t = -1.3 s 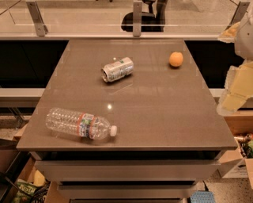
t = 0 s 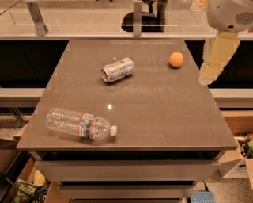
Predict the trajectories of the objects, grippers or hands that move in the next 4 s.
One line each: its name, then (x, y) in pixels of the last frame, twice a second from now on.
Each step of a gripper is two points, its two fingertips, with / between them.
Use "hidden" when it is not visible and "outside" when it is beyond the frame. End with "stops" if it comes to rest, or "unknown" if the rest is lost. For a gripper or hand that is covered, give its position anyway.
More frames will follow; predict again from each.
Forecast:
robot gripper with yellow fingers: (204, 82)/(191, 8) (192, 77)/(175, 10) (180, 75)/(162, 15) (177, 73)/(158, 14) (172, 70)/(153, 13) (165, 74)/(144, 21) (159, 78)/(137, 29) (148, 57)/(120, 8) (130, 34)/(99, 0)

